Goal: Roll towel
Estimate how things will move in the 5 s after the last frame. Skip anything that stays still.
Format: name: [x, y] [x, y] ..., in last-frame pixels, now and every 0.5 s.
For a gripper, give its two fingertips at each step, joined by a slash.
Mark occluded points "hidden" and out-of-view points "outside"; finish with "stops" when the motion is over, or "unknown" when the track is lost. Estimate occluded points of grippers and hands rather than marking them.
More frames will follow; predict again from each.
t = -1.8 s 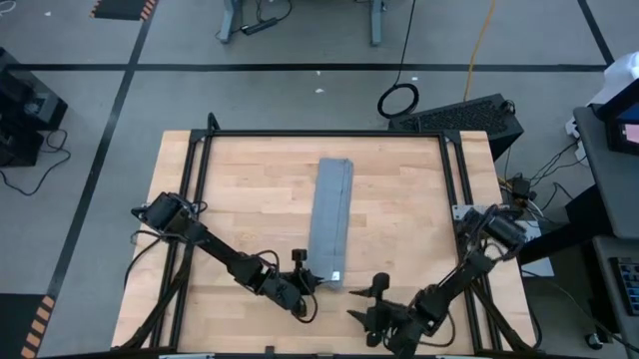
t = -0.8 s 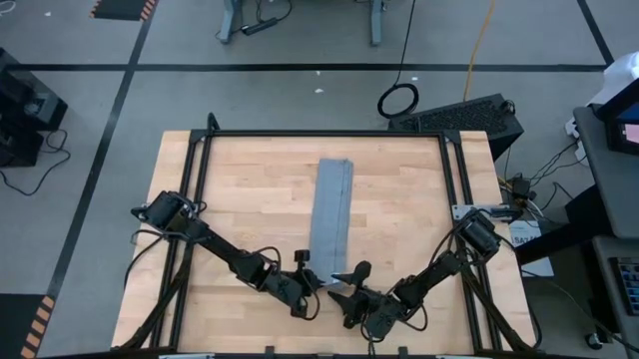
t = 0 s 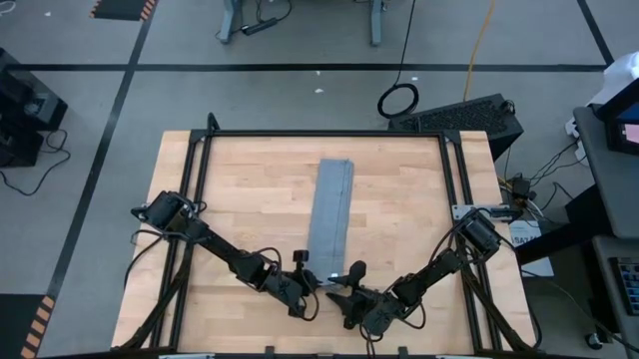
robot's left gripper: [322, 284]/[322, 285] [322, 285]/[322, 285] [316, 283]/[315, 291] [307, 282]/[308, 298] [309, 272]/[311, 287] [313, 280]/[313, 281] [318, 281]/[318, 281] [318, 283]/[318, 283] [316, 284]/[316, 285] [314, 294]/[314, 295] [310, 277]/[309, 289]
robot's right gripper: [329, 289]/[330, 276] [327, 287]/[327, 281] [328, 283]/[328, 282] [328, 280]/[328, 280] [326, 276]/[326, 276] [326, 279]/[326, 279] [345, 306]/[344, 292] [340, 298]/[343, 280] [333, 288]/[334, 283] [331, 291]/[331, 290] [332, 284]/[332, 284]

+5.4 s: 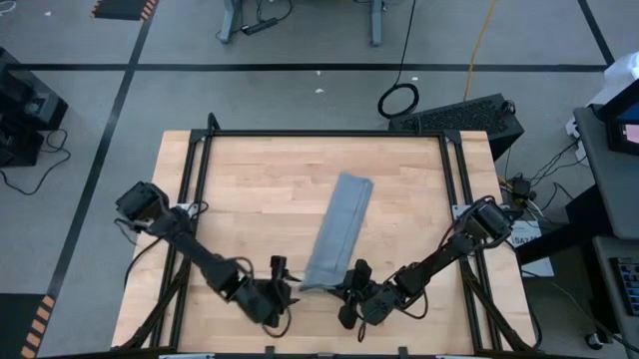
robot's left gripper: [302, 281]/[300, 299] [308, 281]/[307, 295] [314, 295]/[314, 296] [319, 279]/[319, 279] [319, 285]/[319, 286] [321, 280]/[321, 281] [321, 281]/[321, 282] [320, 270]/[317, 280] [318, 281]/[314, 298] [317, 284]/[312, 300] [315, 285]/[314, 286]
robot's right gripper: [328, 289]/[328, 289] [328, 293]/[328, 293] [334, 303]/[334, 302] [347, 320]/[347, 306] [334, 303]/[336, 290] [333, 311]/[334, 297] [333, 300]/[336, 286] [335, 296]/[338, 288] [336, 292]/[336, 291] [330, 291]/[330, 290] [327, 291]/[327, 290]

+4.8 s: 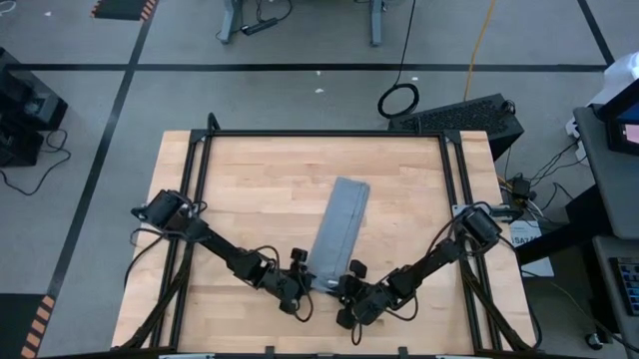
blue-grey folded towel: [338, 237] [334, 245] [332, 249] [332, 249] [332, 249] [333, 247] [334, 248] [334, 248] [330, 251] stops
robot's left gripper: [316, 277]/[314, 286] [310, 297]/[309, 297] [310, 298]/[310, 299] [310, 298]/[310, 298] [307, 295]/[305, 304] [302, 283]/[296, 299] [305, 281]/[301, 297] [304, 290]/[303, 293] [300, 299]/[300, 300] [301, 293]/[301, 294] [303, 291]/[303, 292]
robot's right gripper: [327, 292]/[327, 291] [336, 308]/[336, 297] [330, 321]/[331, 302] [324, 310]/[326, 297] [326, 301]/[326, 300] [325, 299]/[325, 299] [325, 301]/[325, 301] [325, 302]/[325, 302] [335, 317]/[336, 304] [323, 315]/[326, 299] [321, 307]/[325, 292]

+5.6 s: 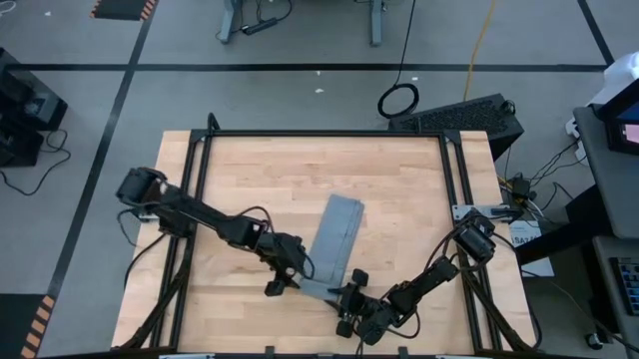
robot's left gripper: [304, 276]/[299, 290] [308, 286]/[302, 301] [310, 282]/[305, 297] [307, 285]/[307, 286] [302, 285]/[302, 287] [302, 282]/[301, 283] [303, 280]/[302, 283] [292, 271]/[287, 282] [296, 273]/[292, 285] [298, 275]/[296, 281] [295, 283]/[295, 284]
robot's right gripper: [326, 300]/[329, 291] [326, 300]/[328, 293] [325, 299]/[327, 293] [327, 304]/[329, 295] [326, 318]/[328, 300] [320, 297]/[321, 285] [324, 286]/[324, 285] [319, 289]/[319, 289] [319, 289]/[320, 289] [319, 291]/[319, 290] [322, 305]/[324, 293]

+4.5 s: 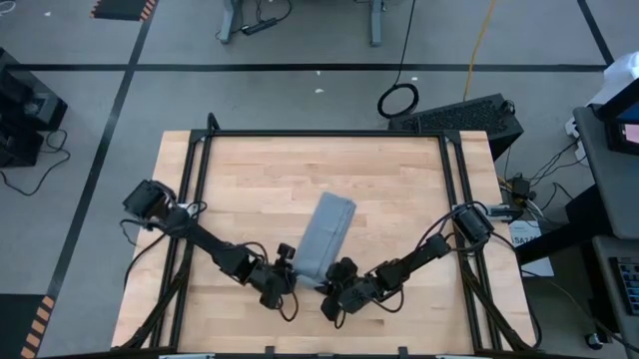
blue-grey folded towel: [323, 241] [323, 245] [320, 249] [321, 253] [323, 255] [327, 256] [326, 258] [325, 259] [318, 261] [305, 259] [306, 259]
robot's left gripper: [298, 275]/[296, 281] [295, 283]/[295, 284] [294, 285]/[293, 286] [294, 285]/[293, 286] [297, 281]/[296, 283] [300, 271]/[296, 283] [296, 276]/[286, 294] [294, 282]/[290, 288] [284, 289]/[283, 290] [284, 295]/[284, 297] [291, 296]/[291, 297]
robot's right gripper: [319, 291]/[319, 290] [322, 305]/[324, 293] [313, 314]/[315, 296] [312, 303]/[314, 288] [314, 303]/[317, 288] [317, 299]/[318, 292] [315, 299]/[316, 293] [314, 301]/[315, 296] [334, 290]/[337, 279] [323, 260]/[323, 260] [324, 293]/[325, 286]

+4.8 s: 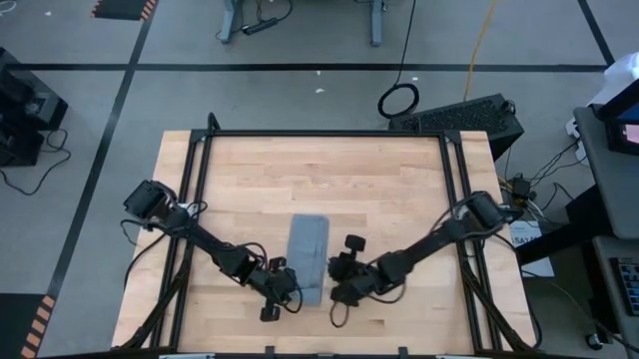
robot's left gripper: [290, 297]/[290, 299] [290, 298]/[290, 299] [292, 295]/[292, 297] [282, 286]/[280, 299] [285, 287]/[280, 306] [289, 286]/[287, 293] [289, 290]/[288, 291] [290, 297]/[290, 298] [292, 292]/[292, 293] stops
robot's right gripper: [327, 263]/[328, 260] [312, 308]/[314, 293] [307, 299]/[309, 289] [308, 297]/[309, 294] [308, 295]/[309, 293] [308, 297]/[309, 295] [318, 312]/[319, 299] [312, 316]/[313, 302] [308, 319]/[307, 307] [309, 308]/[310, 294] [310, 297]/[313, 284]

